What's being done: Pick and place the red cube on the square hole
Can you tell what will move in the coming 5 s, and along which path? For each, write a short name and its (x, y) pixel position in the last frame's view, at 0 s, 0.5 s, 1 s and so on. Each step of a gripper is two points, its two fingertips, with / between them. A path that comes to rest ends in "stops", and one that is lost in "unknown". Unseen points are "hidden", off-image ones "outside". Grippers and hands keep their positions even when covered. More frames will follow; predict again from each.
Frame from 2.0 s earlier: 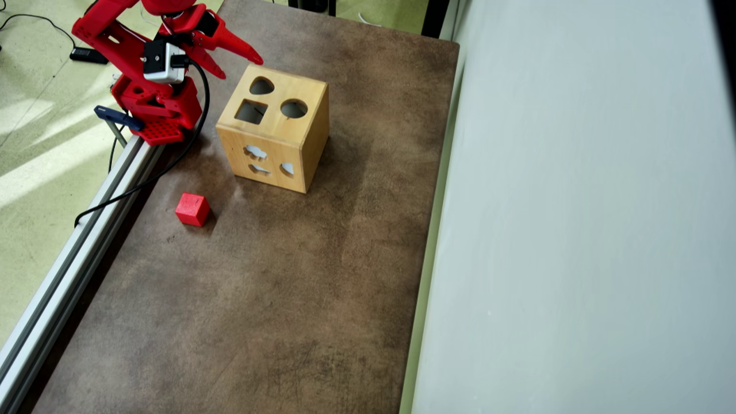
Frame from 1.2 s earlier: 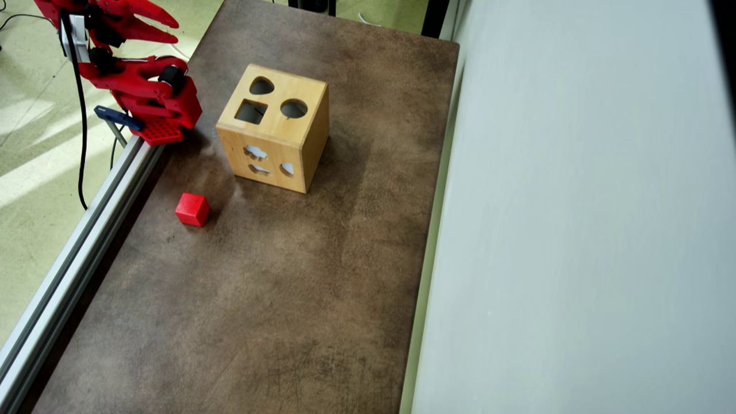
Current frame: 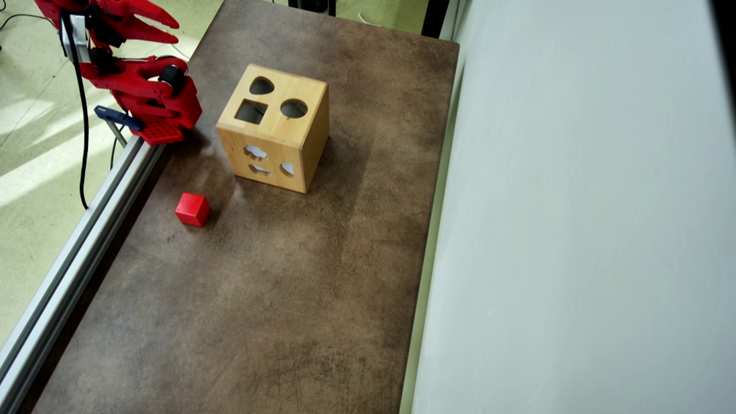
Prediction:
gripper: (184, 46)/(185, 39) (201, 36)/(204, 30) (203, 68)/(207, 64) (184, 110)/(191, 111) (169, 139)/(175, 144) (169, 139)/(175, 144) (169, 140)/(176, 146) (168, 140)/(191, 160) (163, 147)/(186, 175) (164, 152)/(200, 170) (168, 157)/(206, 173)

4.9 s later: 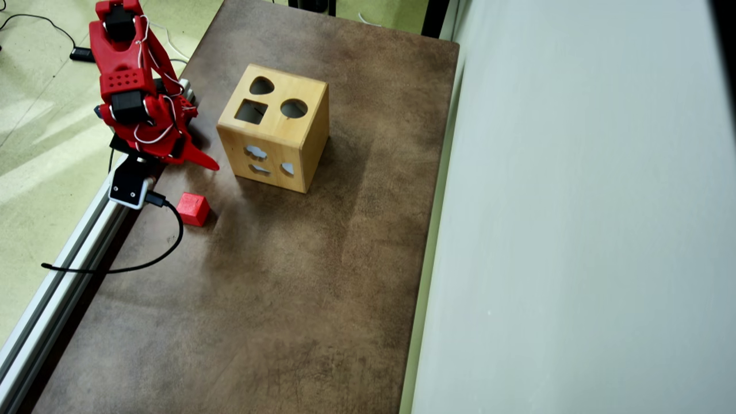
gripper: (167, 156)/(205, 172) (175, 173)/(212, 188) (176, 180)/(214, 194) (167, 197)/(204, 208) (172, 206)/(209, 217) (179, 204)/(216, 213) (179, 204)/(209, 211) (179, 204)/(206, 211) (179, 204)/(206, 211) (179, 204)/(195, 208) (179, 204)/(194, 208)

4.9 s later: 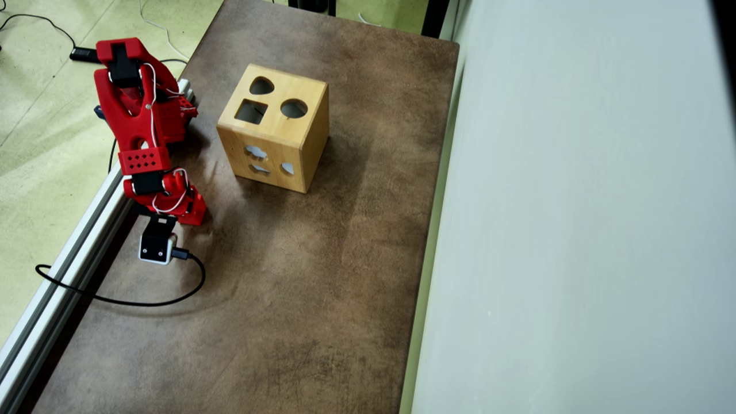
red cube: (191, 209) (186, 202) (180, 192) (166, 173) (153, 164) (164, 161) (211, 141) (254, 113) (252, 107) (254, 103) (256, 99)
gripper: (179, 204)/(194, 208) (177, 188)/(192, 192) (170, 188)/(187, 192) (160, 166)/(177, 171) (143, 159)/(159, 165) (146, 160)/(160, 166) (199, 143)/(213, 147) (243, 114)/(258, 114) (241, 107)/(256, 107) (247, 98)/(263, 95) (247, 99)/(262, 91)

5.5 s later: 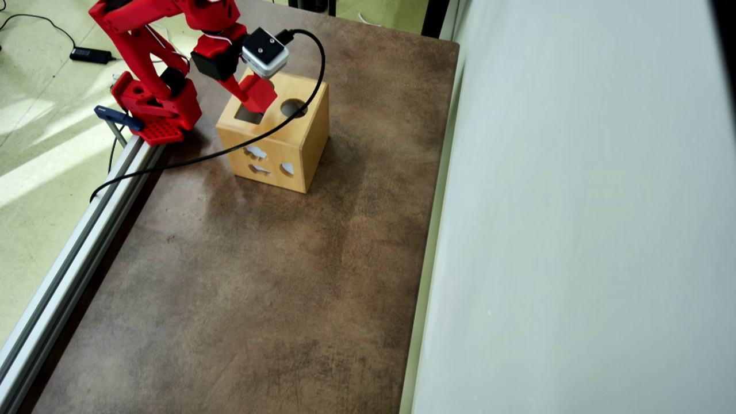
red cube: (258, 94) (255, 96) (251, 98) (248, 99) (244, 99) (241, 99) (241, 99) (251, 107) stops
gripper: (248, 100)/(260, 89) (243, 105)/(254, 94) (244, 104)/(252, 93) (243, 104)/(252, 92) (234, 104)/(243, 93) (234, 104)/(243, 93) (234, 104)/(243, 93) (233, 104)/(248, 86) (235, 104)/(249, 86) (236, 111)/(249, 94) (239, 103)/(250, 85)

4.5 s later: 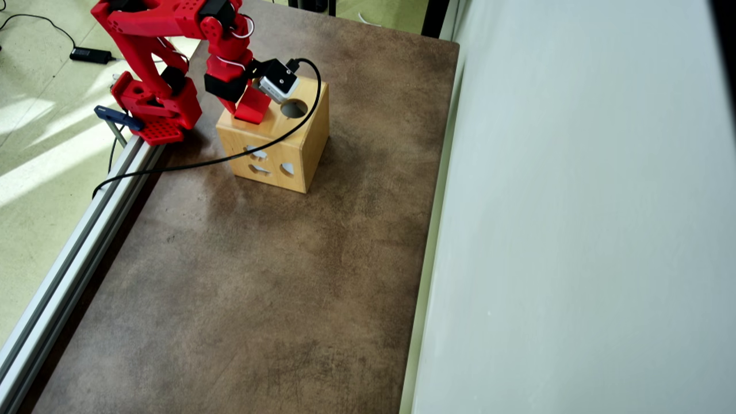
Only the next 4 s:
gripper: (236, 111)/(249, 94) (239, 103)/(250, 85) (237, 96)/(249, 77) (249, 104)/(261, 85) (247, 109)/(258, 90) (234, 98)/(245, 79) (226, 84)/(239, 65) (221, 78)/(240, 59) (219, 69)/(238, 55)

